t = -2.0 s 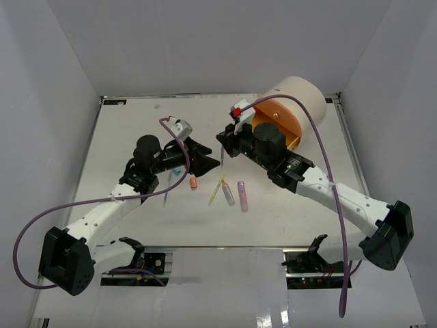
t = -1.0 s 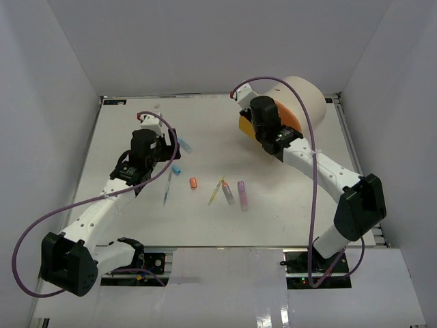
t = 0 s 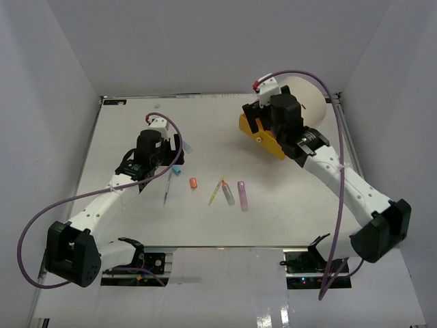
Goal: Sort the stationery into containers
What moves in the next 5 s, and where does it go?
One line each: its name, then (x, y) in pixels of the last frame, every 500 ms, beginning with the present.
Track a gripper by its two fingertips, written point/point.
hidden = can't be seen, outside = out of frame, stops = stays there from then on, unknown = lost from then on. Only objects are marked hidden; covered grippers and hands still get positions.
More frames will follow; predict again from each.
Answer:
thin yellow highlighter pen: (217, 189) (217, 189) (217, 189) (217, 189) (217, 189) (218, 178) (224, 155) (231, 145) stops
robot's left gripper: (161, 151)/(183, 152) (190, 164)/(208, 168) (208, 185)/(220, 188) (208, 193)/(217, 195) (210, 198)/(215, 199) (210, 196)/(212, 196) (220, 156)/(221, 156) (224, 161)/(225, 162) stops
robot's right gripper: (253, 115)/(277, 104) (257, 154)/(279, 145) (260, 158)/(283, 151) (260, 161)/(283, 153) (260, 161)/(283, 153) (257, 162)/(278, 154) (235, 159)/(253, 149) (224, 144)/(237, 134) (224, 143)/(231, 138) (226, 141)/(226, 140) (226, 141)/(227, 140)

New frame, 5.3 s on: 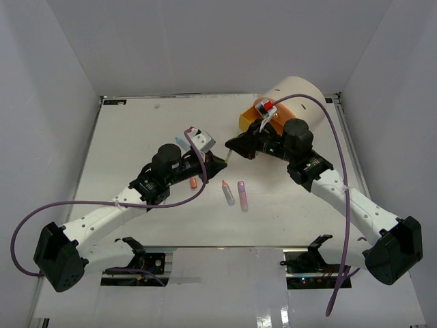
thin yellow highlighter pen: (231, 148) (231, 150) (232, 151) (232, 152) (233, 151) (233, 145) (233, 139) (232, 140) (232, 142) (242, 145) (252, 150)
robot's left gripper: (226, 163)/(227, 164) (228, 164)/(230, 166) (228, 164)/(232, 168) (230, 167)/(231, 169) (234, 167)/(235, 169) (237, 159)/(238, 161) (237, 159)/(238, 160) (238, 160)/(238, 161) (235, 158)/(240, 166) (191, 159)/(211, 158) (151, 176)/(169, 166)
robot's right gripper: (226, 142)/(227, 142) (226, 144)/(227, 143) (226, 144)/(227, 143) (226, 145)/(227, 144) (224, 144)/(228, 140) (223, 150)/(227, 143) (224, 148)/(227, 142) (223, 146)/(225, 143) (223, 146)/(224, 144) (239, 145)/(240, 144) (247, 154)/(248, 153)

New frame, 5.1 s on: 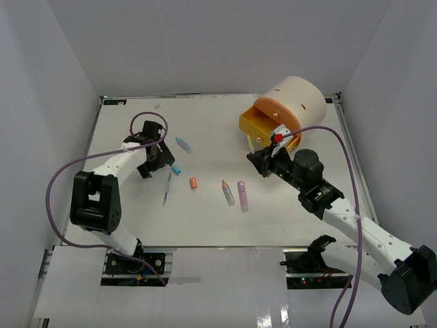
thin yellow highlighter pen: (253, 150) (255, 152) (255, 152) (255, 152) (245, 159) (214, 167) (203, 163) (201, 157) stops
clear pen cap: hidden (160, 166) (160, 166) (159, 166) (160, 162) (172, 130) (184, 131) (190, 134) stops
robot's left gripper: (151, 175)/(168, 165) (153, 169)/(164, 162) (156, 169)/(162, 165) (155, 167)/(158, 165) (159, 165)/(159, 164) (169, 123)/(170, 123) (184, 125)/(185, 126) (188, 130)/(189, 131) stops
robot's right gripper: (247, 154)/(249, 153) (249, 156)/(251, 155) (250, 156)/(251, 154) (250, 156)/(251, 155) (242, 163)/(243, 162) (212, 171)/(213, 169) (196, 171)/(197, 169) (198, 162)/(199, 160) stops

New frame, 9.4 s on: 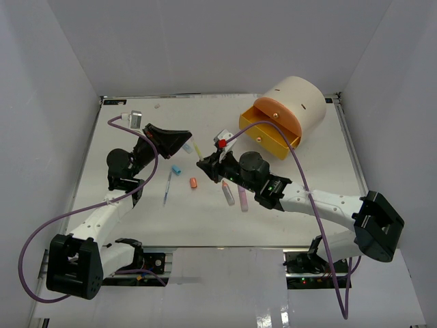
thin yellow highlighter pen: (201, 156) (201, 157) (201, 158) (201, 158) (201, 157) (202, 158) (202, 156) (204, 154) (208, 152) (213, 156) (214, 156)
clear pen cap: (192, 138) (192, 138) (192, 138) (192, 139) (193, 140) (193, 140) (196, 141) (198, 140) (203, 138) (208, 141) hidden
robot's left gripper: (190, 132)/(191, 133) (190, 132)/(190, 132) (190, 132)/(191, 132) (191, 134)/(191, 134) (191, 134)/(191, 134) (191, 134)/(192, 134) (195, 137)/(195, 137) (198, 137)/(198, 138) (202, 139)/(207, 147) (190, 119)/(201, 134) (211, 128)/(218, 135)
robot's right gripper: (197, 162)/(198, 161) (197, 163)/(198, 161) (197, 164)/(198, 163) (197, 163)/(198, 162) (198, 164)/(199, 162) (198, 163)/(199, 162) (198, 161)/(199, 160) (199, 158)/(201, 157) (204, 154)/(205, 153) (208, 161)/(209, 159) (208, 160)/(210, 159)

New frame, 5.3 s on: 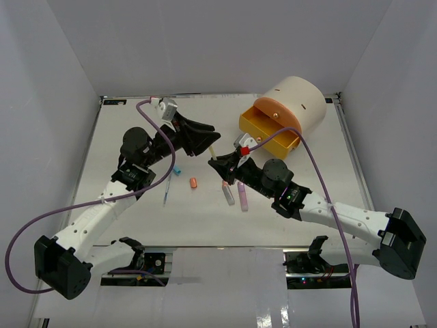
thin yellow highlighter pen: (214, 156) (214, 156) (216, 155) (217, 155) (217, 154) (218, 153) (218, 151) (218, 149) (218, 148) (219, 149) hidden
robot's left gripper: (215, 127)/(220, 134) (222, 134)/(223, 135) (225, 135)/(226, 135) (226, 136)/(226, 136) (225, 134)/(226, 135) (225, 133)/(226, 134) (225, 133)/(226, 133) (225, 131)/(226, 131) (225, 129)/(226, 129) (227, 129)/(227, 130) (227, 135)/(236, 142)
robot's right gripper: (208, 160)/(210, 159) (208, 160)/(210, 159) (211, 159)/(212, 158) (213, 158)/(214, 156) (213, 157)/(214, 155) stops

